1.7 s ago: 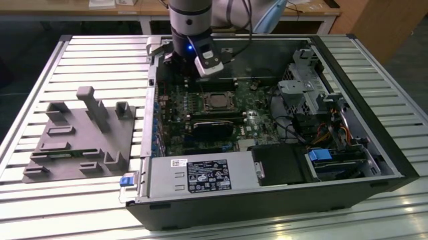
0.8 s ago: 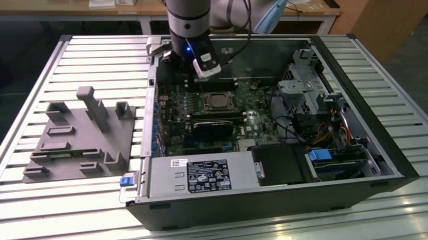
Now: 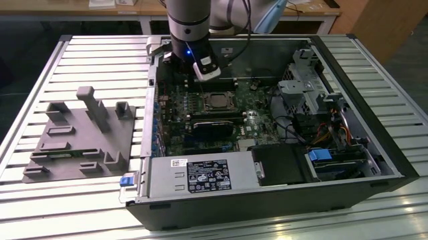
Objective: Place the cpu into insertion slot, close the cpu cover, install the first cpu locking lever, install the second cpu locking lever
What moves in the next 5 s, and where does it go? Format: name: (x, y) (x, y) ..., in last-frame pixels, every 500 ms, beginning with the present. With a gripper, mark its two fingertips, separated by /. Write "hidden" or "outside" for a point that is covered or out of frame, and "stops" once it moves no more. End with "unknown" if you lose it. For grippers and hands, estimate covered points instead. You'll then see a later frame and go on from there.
first metal cpu locking lever: (201, 87) (201, 87) (203, 86) (206, 85) (213, 88) stops
gripper: (193, 80)/(193, 80) (195, 80)/(195, 80) (199, 80)/(199, 80) (205, 80)/(205, 80) (212, 80)/(212, 80) (217, 80)/(217, 80) (217, 80)/(217, 80) (217, 80)/(217, 80) (218, 80)/(218, 80) (220, 81)/(220, 81) (221, 82)/(221, 82)

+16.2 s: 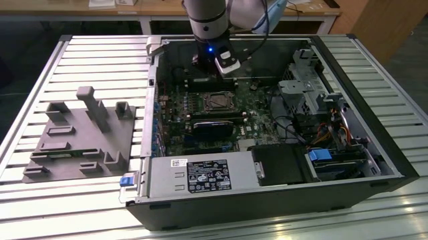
gripper: (222, 81)/(222, 81) (221, 83)/(221, 83) (220, 85)/(220, 85) (219, 87)/(219, 87) (219, 89)/(219, 89) (219, 90)/(219, 90) (221, 92)/(221, 92) (221, 93)/(221, 93) stops

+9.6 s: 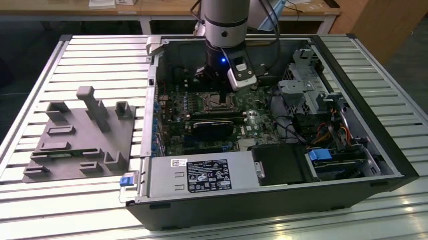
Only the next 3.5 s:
gripper: (224, 101)/(224, 101) (223, 103)/(223, 103) (222, 104)/(222, 104) (221, 105)/(221, 105) (219, 106)/(219, 106) (217, 108)/(217, 108) stops

